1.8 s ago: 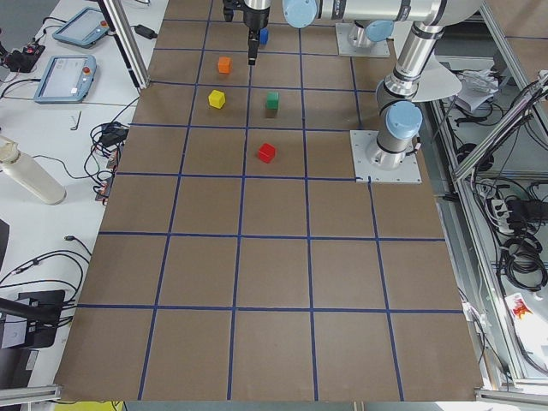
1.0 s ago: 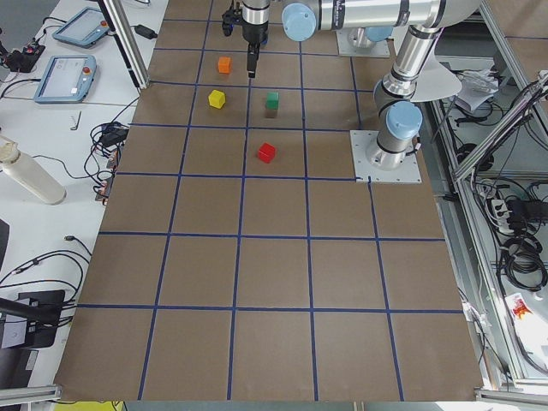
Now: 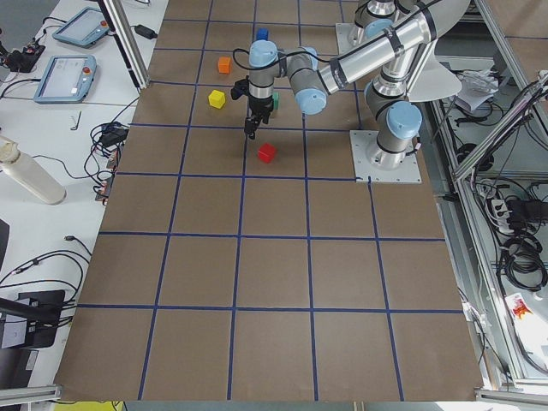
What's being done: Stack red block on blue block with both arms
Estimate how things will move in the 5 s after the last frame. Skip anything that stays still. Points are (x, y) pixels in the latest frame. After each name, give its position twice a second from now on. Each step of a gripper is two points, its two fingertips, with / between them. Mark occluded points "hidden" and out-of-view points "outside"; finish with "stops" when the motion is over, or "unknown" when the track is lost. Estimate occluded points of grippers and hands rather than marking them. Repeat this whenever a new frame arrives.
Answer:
red block: (266, 153) (266, 153) (266, 153) (259, 134) (250, 109) (241, 85) (252, 73) (255, 75) (258, 79) stops
left gripper: (250, 139)/(265, 126) (253, 146)/(268, 134) (255, 153)/(271, 143) (250, 136)/(263, 127) (242, 112)/(252, 103) (235, 87)/(242, 80) (247, 76)/(252, 70) (251, 78)/(256, 71) (253, 81)/(258, 74) (249, 79)/(253, 71) (244, 76)/(247, 68)

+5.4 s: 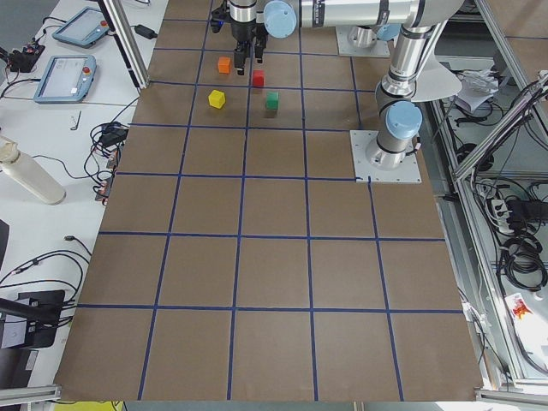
red block: (258, 79) (258, 79) (258, 79) (257, 71) (255, 63) hidden (260, 20) (260, 21) stops
right gripper: (259, 63)/(259, 53) (258, 71)/(259, 63) (257, 80)/(258, 72) (256, 74)/(257, 67) (255, 62)/(255, 55) (255, 36)/(255, 29) (258, 26)/(259, 20) (259, 23)/(260, 17) (259, 25)/(260, 19) stops

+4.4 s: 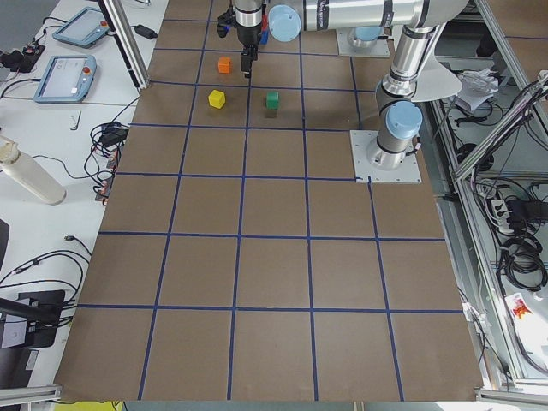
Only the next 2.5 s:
left gripper: (247, 78)/(247, 69) (246, 78)/(247, 69) (246, 78)/(247, 69) (245, 75)/(246, 66) (243, 70)/(244, 62) (241, 66)/(242, 57)

